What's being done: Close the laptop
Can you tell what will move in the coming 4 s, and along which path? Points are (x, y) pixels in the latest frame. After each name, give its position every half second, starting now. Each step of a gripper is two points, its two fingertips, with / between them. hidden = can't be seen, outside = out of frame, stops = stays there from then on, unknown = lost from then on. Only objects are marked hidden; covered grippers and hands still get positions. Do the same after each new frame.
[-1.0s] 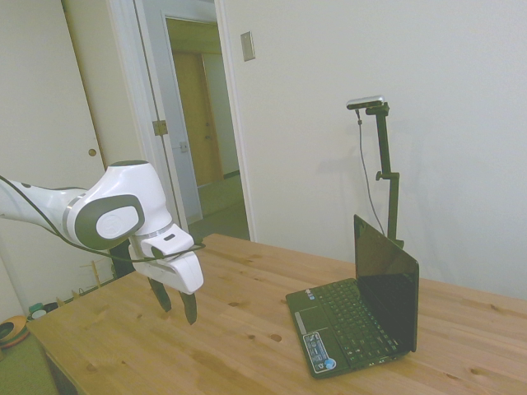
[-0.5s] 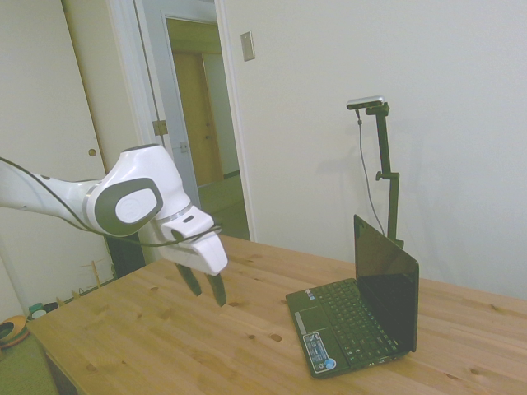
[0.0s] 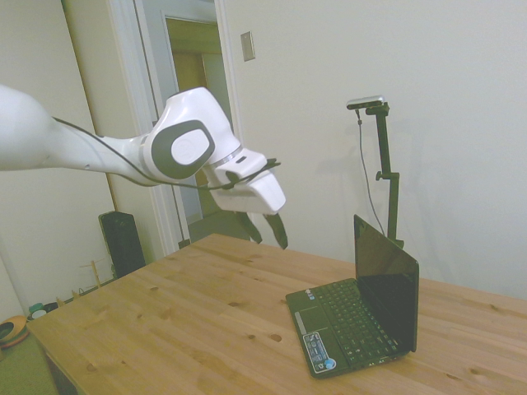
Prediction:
black laptop: (360, 308) (360, 308) (360, 308) (360, 308) (360, 308) (360, 308) (358, 308) (351, 314) (345, 323)
gripper: (283, 246)/(260, 241) (346, 197)/(320, 198) (413, 203)/(383, 203) (452, 228)/(419, 221) (443, 227)/(412, 220) (427, 230)/(405, 224) (397, 234)/(388, 231) (359, 238)/(359, 238) (332, 281)/(332, 281)

